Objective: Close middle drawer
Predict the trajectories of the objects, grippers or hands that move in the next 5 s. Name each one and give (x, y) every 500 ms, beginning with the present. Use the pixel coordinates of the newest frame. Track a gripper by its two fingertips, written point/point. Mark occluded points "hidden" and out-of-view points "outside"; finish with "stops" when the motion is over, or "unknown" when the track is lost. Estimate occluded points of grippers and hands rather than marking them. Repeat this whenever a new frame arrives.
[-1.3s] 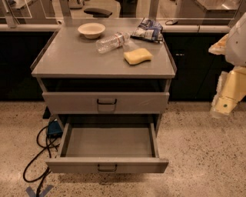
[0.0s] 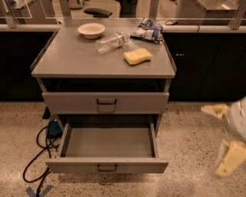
robot gripper: (202, 109)/(218, 174) (205, 145)/(214, 195) (199, 176)/(206, 195) (198, 181)/(204, 195) (197, 186)/(202, 195) outside outside outside outside (140, 185)/(138, 195) (135, 178)/(133, 195)

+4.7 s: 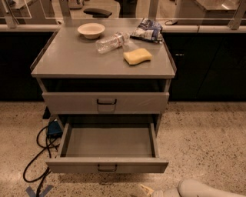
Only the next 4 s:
gray drawer with black handle: (108, 146) (108, 146) (108, 146) (108, 144) (109, 138) (109, 132) (109, 127) (109, 124) (109, 120)
robot gripper: (140, 185)/(138, 195) (136, 177)/(133, 195) (137, 173)/(133, 195) (139, 161)/(135, 195) (140, 152)/(135, 191) (137, 145)/(130, 181) (134, 138)/(125, 173) (129, 132)/(120, 166) (123, 126)/(113, 159)

